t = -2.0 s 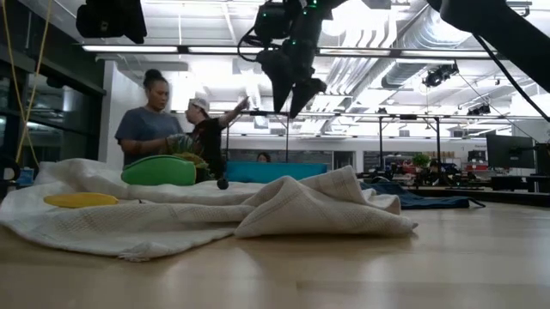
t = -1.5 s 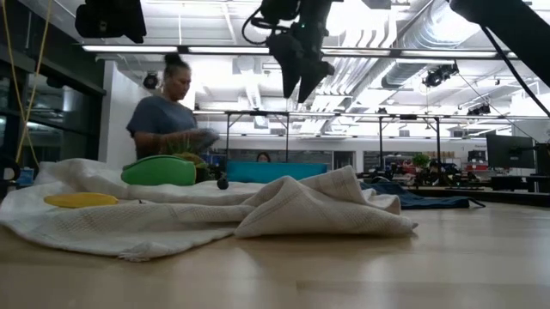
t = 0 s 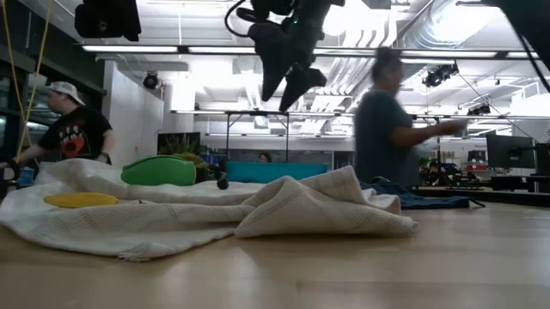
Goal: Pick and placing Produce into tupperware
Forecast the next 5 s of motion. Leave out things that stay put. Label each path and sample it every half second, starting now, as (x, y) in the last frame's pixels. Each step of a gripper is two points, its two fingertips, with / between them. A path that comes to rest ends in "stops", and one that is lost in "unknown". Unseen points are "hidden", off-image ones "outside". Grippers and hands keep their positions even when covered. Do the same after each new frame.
robot's right gripper: (265, 100)/(280, 110) (325, 95)/(342, 110) (338, 134)/(353, 143) (342, 165)/(355, 168) (331, 178)/(345, 181) (336, 197)/(349, 198) (330, 196)/(344, 198) (332, 196)/(345, 198) stops

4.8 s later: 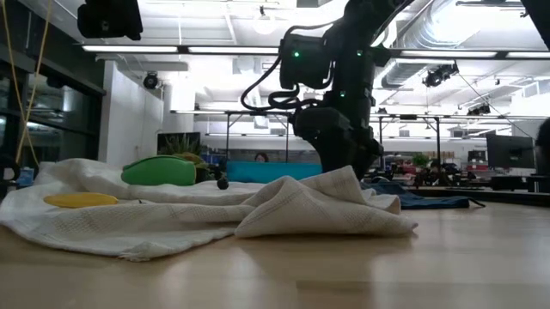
small dark berry: hidden hidden hidden hidden hidden hidden hidden (329, 163) (307, 119) (295, 94) (286, 59)
robot's right gripper: (333, 198)/(345, 200) (334, 198)/(346, 201) (334, 198)/(344, 200) (332, 198)/(343, 201) (337, 206)/(347, 207) (339, 206)/(346, 207) (342, 206)/(347, 207) (330, 168)/(334, 169) (306, 123)/(310, 125) (293, 97)/(297, 100) (276, 56)/(280, 60)

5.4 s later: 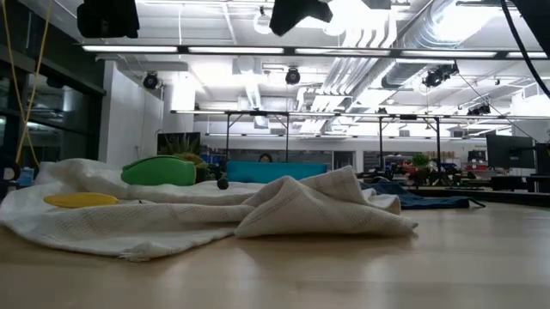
small dark berry: (278, 30) (278, 39) (278, 48) (274, 84) (268, 126) (266, 148) (267, 154) hidden hidden hidden hidden
robot's right gripper: (273, 31)/(278, 35) (282, 36)/(286, 40) (272, 42)/(276, 46) (260, 93)/(264, 96) (259, 132)/(263, 134) (266, 154)/(270, 156) (264, 156)/(269, 158) (264, 155)/(271, 158) (268, 155)/(276, 159) (260, 111)/(268, 116) (257, 83)/(265, 89)

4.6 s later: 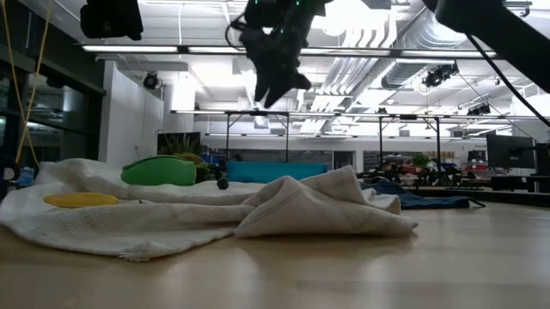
robot's right gripper: (258, 102)/(265, 108) (260, 78)/(267, 84) (273, 38)/(281, 45) (277, 19)/(284, 26) (276, 4)/(283, 13) outside (249, 1)/(255, 17) (279, 94)/(289, 105) (285, 131)/(297, 139) (288, 149)/(306, 159) (282, 150)/(303, 162)

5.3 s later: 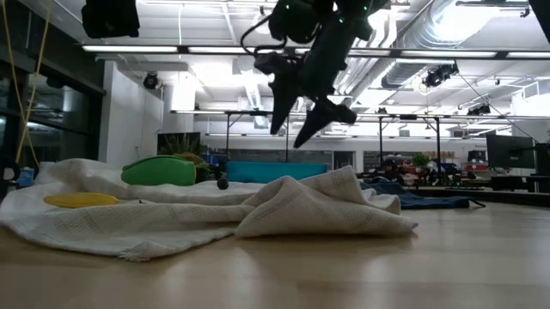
green toy pea pod: (160, 172) (160, 172) (160, 172) (160, 172) (160, 172) (159, 172) (158, 172) (158, 173) (158, 173) (182, 139) (211, 95)
robot's left gripper: (140, 39)/(140, 34) (140, 45)/(138, 40) (156, 87)/(151, 80) (159, 132)/(164, 127) (164, 147)/(172, 145) (162, 165)/(170, 165) (159, 177)/(167, 178) (160, 178)/(167, 178) (160, 178)/(165, 179) (169, 172)/(175, 170) (212, 125)/(219, 117)
robot's right gripper: (274, 136)/(294, 148) (283, 143)/(303, 152) (326, 153)/(342, 155) (353, 153)/(366, 149) (363, 152)/(372, 147) (364, 136)/(373, 132) (365, 135)/(375, 132) (364, 135)/(375, 132) (364, 135)/(375, 132) (365, 129)/(376, 127) (359, 86)/(374, 89)

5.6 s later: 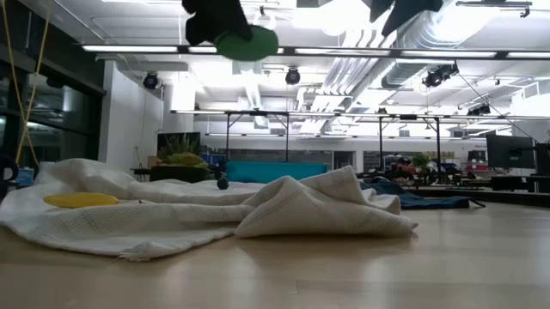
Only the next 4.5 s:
green toy pea pod: (246, 43) (244, 34) (245, 44) (253, 74) (263, 118) (268, 141) (266, 152) (266, 162) (266, 167) hidden
robot's left gripper: (242, 55)/(249, 43) (237, 43)/(244, 32) (238, 50)/(242, 42) (245, 75)/(249, 69) (260, 121)/(263, 117) (264, 140)/(267, 138) (256, 155)/(260, 152) (258, 156)/(261, 153) (257, 156)/(262, 153) (248, 124)/(251, 119)
robot's right gripper: (371, 27)/(382, 38) outside/(393, 11) outside/(394, 8) outside/(382, 14) outside/(378, 14) stops

